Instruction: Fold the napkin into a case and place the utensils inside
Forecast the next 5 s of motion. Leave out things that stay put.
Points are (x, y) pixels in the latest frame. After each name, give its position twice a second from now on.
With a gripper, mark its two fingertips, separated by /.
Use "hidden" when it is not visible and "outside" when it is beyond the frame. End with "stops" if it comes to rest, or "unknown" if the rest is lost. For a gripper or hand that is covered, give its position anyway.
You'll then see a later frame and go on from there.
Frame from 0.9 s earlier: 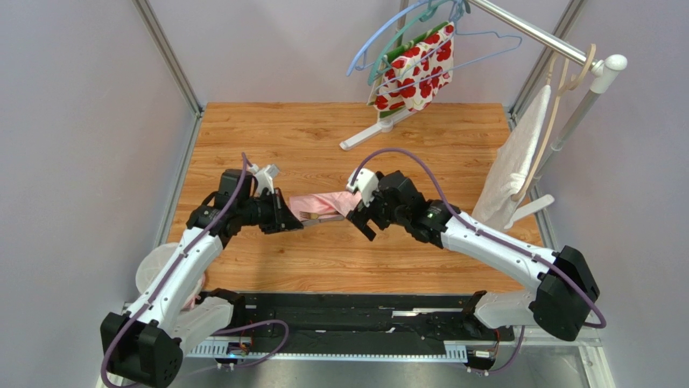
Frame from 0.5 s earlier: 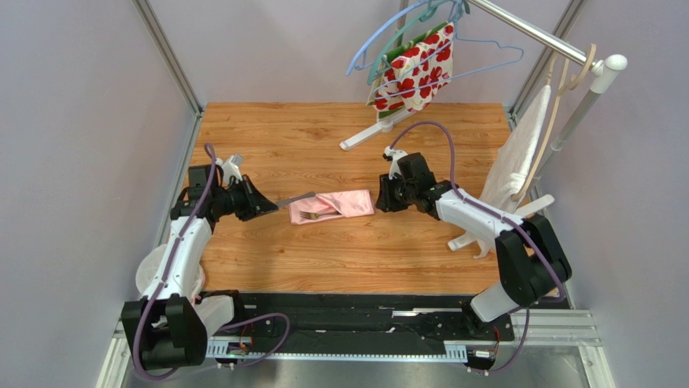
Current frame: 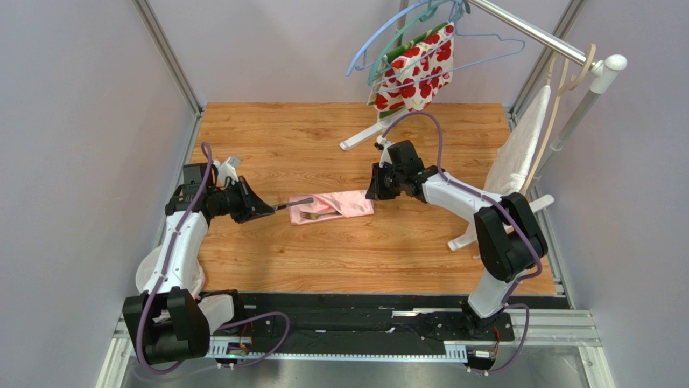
silver knife: (291, 204) (293, 206) (296, 207) (299, 209) (302, 205) (305, 205) (309, 205) (313, 204) (316, 203) stops
robot's left gripper: (273, 211)/(273, 211) (274, 214)/(274, 214) (277, 210)/(277, 210) (279, 215)/(279, 215) (283, 210)/(283, 210) (286, 211)/(286, 211) (290, 209)/(290, 209) (301, 207)/(301, 207) (306, 203)/(306, 203) stops

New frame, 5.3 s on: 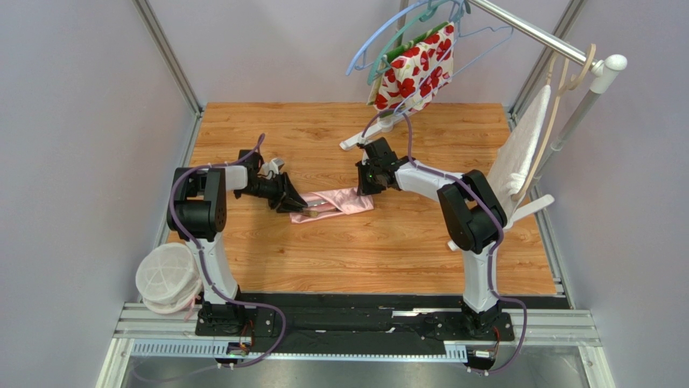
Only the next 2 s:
robot's left gripper: (303, 210)/(307, 205) (296, 202)/(302, 196) (284, 195)/(296, 187) (289, 198)/(302, 193) (328, 222)/(341, 226)
robot's right gripper: (359, 194)/(359, 194) (359, 194)/(359, 194) (359, 194)/(359, 194) (358, 192)/(362, 192) (380, 210)/(401, 206)

